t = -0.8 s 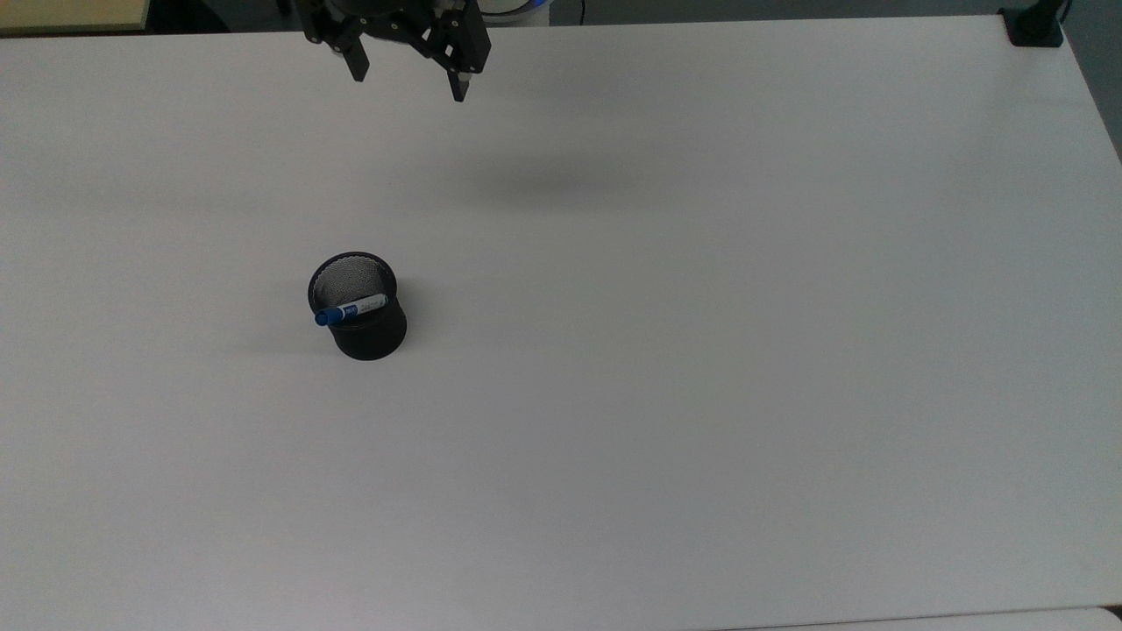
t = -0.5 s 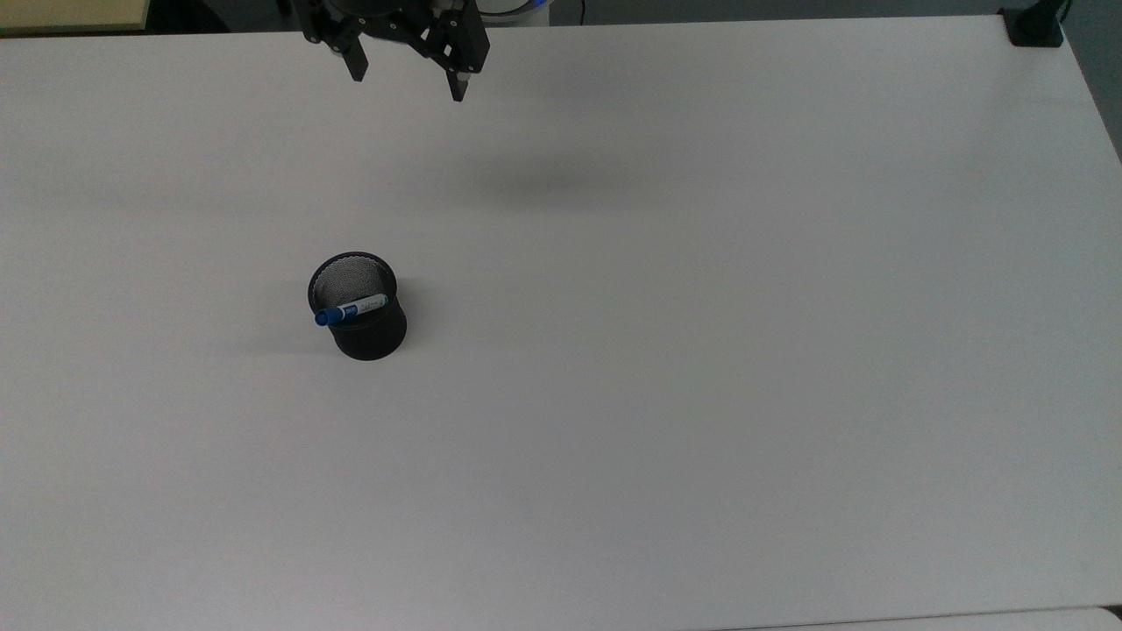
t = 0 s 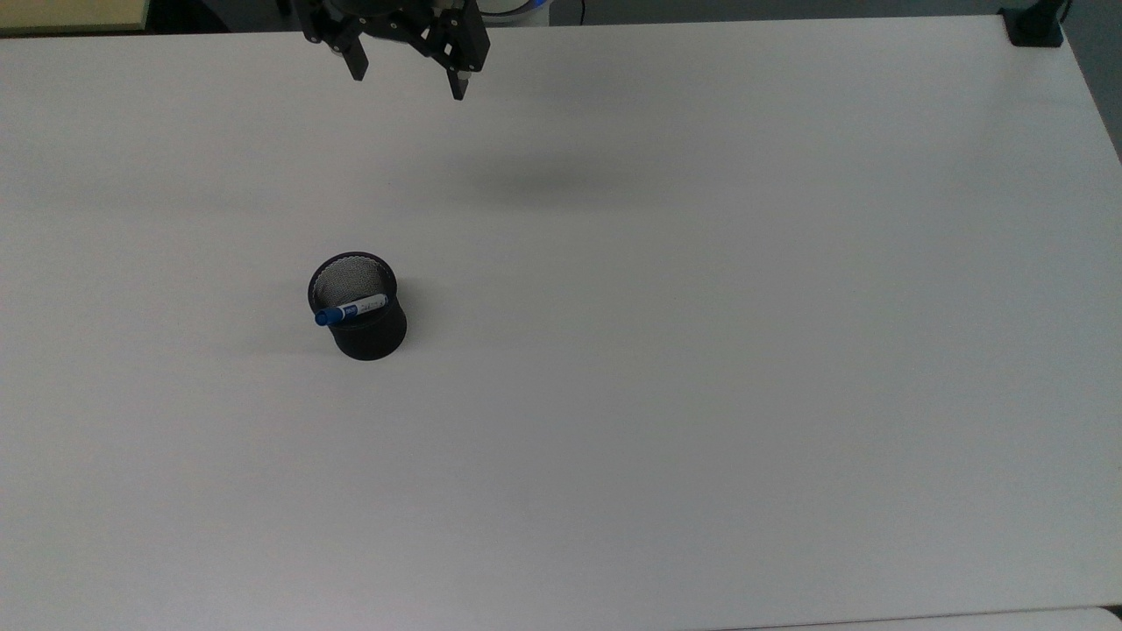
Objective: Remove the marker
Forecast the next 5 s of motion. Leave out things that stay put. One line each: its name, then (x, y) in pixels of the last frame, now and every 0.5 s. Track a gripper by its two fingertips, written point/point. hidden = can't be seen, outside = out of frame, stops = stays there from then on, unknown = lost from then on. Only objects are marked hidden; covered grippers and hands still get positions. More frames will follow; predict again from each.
gripper: (366, 77)/(456, 93) (367, 74)/(457, 89) (367, 73)/(457, 88) (368, 73)/(458, 88) (367, 73)/(458, 87) (356, 72)/(446, 88) (263, 130)/(351, 149) (259, 228)/(340, 252) (280, 272)/(358, 297) (291, 310)/(351, 332) (309, 324)/(334, 333)

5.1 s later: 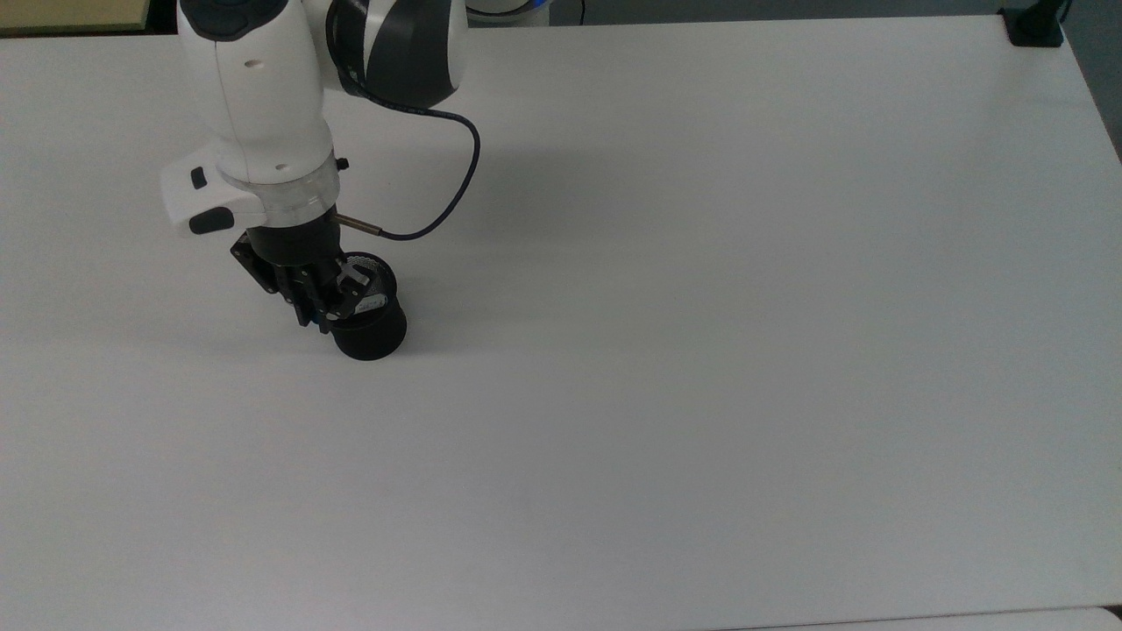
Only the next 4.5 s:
blue and white marker: (347, 310) (333, 303) (321, 273) (333, 224) hidden hidden hidden (554, 228) stops
gripper: (311, 325)/(331, 332) (318, 328)/(331, 332) (272, 284)/(287, 289) (321, 220)/(337, 224) (486, 222)/(501, 223) (544, 249)/(558, 250) (561, 258)/(576, 258) (547, 259)/(588, 259) (486, 226)/(570, 232) (410, 135)/(503, 145)

